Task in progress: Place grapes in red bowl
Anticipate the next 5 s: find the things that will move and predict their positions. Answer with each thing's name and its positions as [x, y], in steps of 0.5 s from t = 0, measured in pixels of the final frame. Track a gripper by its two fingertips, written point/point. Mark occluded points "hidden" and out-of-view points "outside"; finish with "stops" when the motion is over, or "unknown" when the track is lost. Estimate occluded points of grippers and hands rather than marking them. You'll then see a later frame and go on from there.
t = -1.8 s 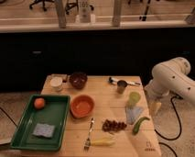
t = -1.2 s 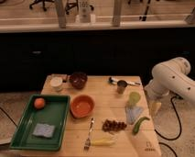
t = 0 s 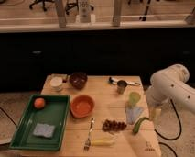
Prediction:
robot's right gripper: [150, 119]/[144, 96] [146, 122]/[138, 99] [141, 126]/[132, 103] [133, 129]/[125, 107] [129, 131]/[120, 110] [125, 132]/[117, 111] [124, 133]/[116, 112] [123, 133]/[115, 112] stops

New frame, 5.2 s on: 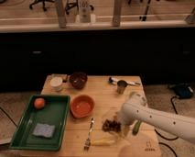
bunch of dark red grapes: [114, 126] [114, 126] [114, 125] [115, 123] [115, 120] [113, 116] [111, 112] [107, 108] [103, 104] [97, 102] [91, 101]
robot's right gripper: [121, 133]/[115, 113] [120, 131]/[116, 117] [120, 125]/[119, 123] [121, 120]/[120, 119] [119, 116]/[119, 115] [117, 113]/[116, 111] [114, 108]/[114, 107] [109, 103]/[109, 102] [105, 100]/[104, 99] [99, 97]/[98, 96] [94, 96]/[93, 95]

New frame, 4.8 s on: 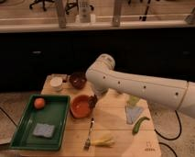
bunch of dark red grapes: [93, 101] [88, 102] [84, 102] [83, 103] [82, 103] [82, 104] [82, 104] [83, 104] [84, 104] stops
robot's right gripper: [96, 96]/[95, 95] [91, 97]/[90, 96] [87, 97]/[86, 96] [85, 98]/[84, 97] [83, 98]/[82, 97] [83, 99]/[82, 98] [83, 99]/[82, 98] [84, 99]/[83, 98] [85, 98]/[84, 97] stops

